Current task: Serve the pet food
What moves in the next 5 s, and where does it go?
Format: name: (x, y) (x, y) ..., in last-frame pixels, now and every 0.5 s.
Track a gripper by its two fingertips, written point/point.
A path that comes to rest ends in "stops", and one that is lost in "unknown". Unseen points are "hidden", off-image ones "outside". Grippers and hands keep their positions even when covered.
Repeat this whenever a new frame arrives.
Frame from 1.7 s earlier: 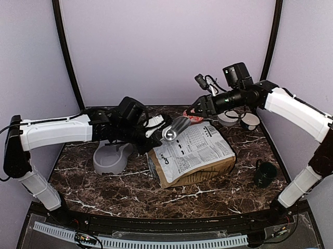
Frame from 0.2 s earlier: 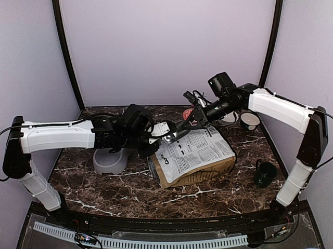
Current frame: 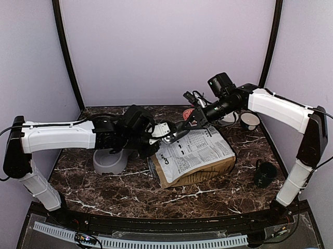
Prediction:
metal scoop: (174, 133) (176, 135) (179, 134) (185, 126) (190, 119) (185, 111) (180, 109) (173, 104) (170, 106) (167, 108) (166, 108)
robot's left gripper: (158, 142)/(159, 144) (157, 142)/(159, 145) (155, 133)/(160, 144) (149, 122)/(156, 132) (145, 111)/(150, 117) (144, 107)/(146, 110) (148, 108)/(147, 108) stops
robot's right gripper: (182, 129)/(183, 129) (184, 132)/(184, 132) (192, 130)/(192, 130) (199, 122)/(199, 122) (209, 114)/(209, 114) (199, 112)/(199, 112) (193, 110)/(193, 110) (186, 106)/(186, 106) (182, 109)/(182, 109) (180, 111)/(180, 111) (179, 111)/(179, 111)

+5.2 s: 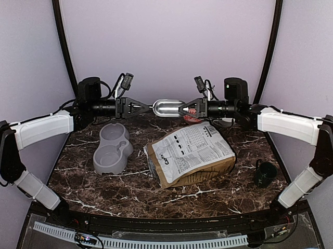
metal scoop: (166, 108) (164, 109) (164, 109) (163, 110) (163, 111) (161, 112) (148, 111) (132, 122) (123, 132) (120, 138) (121, 140)
robot's left gripper: (148, 108)/(148, 108) (148, 109)/(148, 109) (148, 109)/(148, 109) (148, 109)/(148, 109) (148, 110)/(148, 110) (147, 112)/(147, 112) (135, 107)/(136, 107) (117, 123)/(118, 123) (110, 131)/(111, 131) (108, 138)/(110, 139) (108, 140)/(110, 140)
robot's right gripper: (179, 111)/(179, 111) (177, 111)/(177, 111) (177, 111)/(177, 111) (176, 112)/(176, 112) (175, 113)/(176, 113) (179, 117)/(185, 117) (169, 132)/(177, 130) (147, 152)/(156, 146) (138, 165)/(148, 157) (147, 168)/(155, 159) (155, 161)/(157, 158)

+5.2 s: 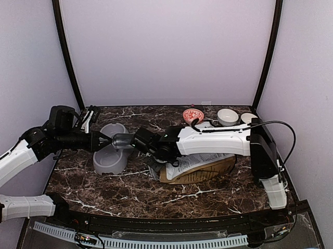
metal scoop: (121, 141) (132, 153) (144, 160) (152, 161) hidden hidden hidden hidden hidden (158, 157) (154, 156)
robot's left gripper: (110, 140)/(111, 140) (119, 152)/(120, 152) (132, 157)/(133, 157) (143, 158)/(144, 158) (149, 159)/(151, 159) (155, 159)/(156, 159) (158, 160)/(159, 159) (158, 161)/(159, 160) (152, 161)/(153, 160) (147, 158)/(148, 158) (141, 156)/(142, 155)
robot's right gripper: (158, 158)/(158, 158) (162, 149)/(162, 149) (162, 148)/(162, 148) (162, 148)/(162, 148) (161, 148)/(161, 148) (161, 147)/(161, 147) (162, 146)/(162, 146) (164, 144)/(164, 144) (164, 145)/(164, 145) (166, 144)/(166, 144) (167, 143)/(167, 143)

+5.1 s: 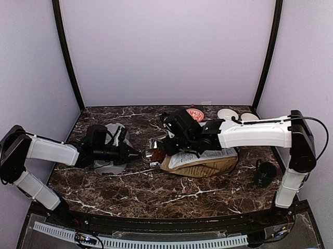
metal scoop: (153, 155) (150, 155) (149, 152) (147, 145) (145, 137) (144, 127) (141, 125) (122, 118) (108, 120) (101, 122) (100, 126)
portion of brown kibble: (159, 155) (157, 155) (154, 152) (151, 146) (147, 137) (146, 128) (142, 125) (122, 120) (108, 121) (102, 123) (101, 127)
robot's left gripper: (140, 155)/(141, 155) (137, 157)/(138, 156) (135, 153)/(135, 153) (132, 148)/(132, 147) (130, 141)/(130, 140) (130, 131)/(130, 129) (128, 130)/(128, 129) (110, 124)/(110, 123) (96, 127)/(96, 126) (91, 128)/(91, 127) (90, 131)/(90, 129)
robot's right gripper: (167, 143)/(167, 143) (167, 142)/(167, 142) (168, 142)/(168, 142) (171, 138)/(171, 138) (172, 138)/(172, 138) (172, 139)/(172, 139) (173, 140)/(173, 140) stops

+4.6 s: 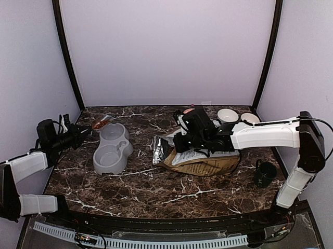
metal scoop: (100, 123) (100, 127) (99, 131) (98, 134) (98, 134) (98, 134) (98, 134) (98, 134) (98, 133) stops
portion of brown kibble: (101, 124) (101, 128) (100, 132) (99, 133) (100, 134) (102, 134) (107, 135) (110, 136) (112, 136) stops
robot's left gripper: (91, 129)/(91, 128) (90, 132)/(91, 131) (90, 136)/(91, 135) (89, 136)/(90, 135) (88, 137)/(89, 136) (89, 135)/(90, 134) (90, 135)/(90, 134) (90, 133)/(91, 133) (91, 131)/(92, 131) (92, 130)/(93, 129) (91, 128)/(93, 127)

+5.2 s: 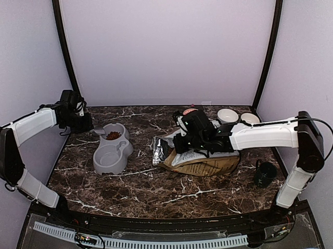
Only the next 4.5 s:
metal scoop: (97, 130) (101, 129) (117, 127) (139, 138) (150, 148) (157, 155) hidden hidden hidden (160, 153)
robot's left gripper: (92, 128)/(93, 127) (93, 127)/(94, 126) (108, 124)/(109, 124) (129, 137)/(130, 137) (139, 146)/(140, 146) (152, 153)/(153, 153) (159, 153)/(160, 152) (161, 154)/(162, 153) (159, 155)/(160, 155) (150, 152)/(151, 152)

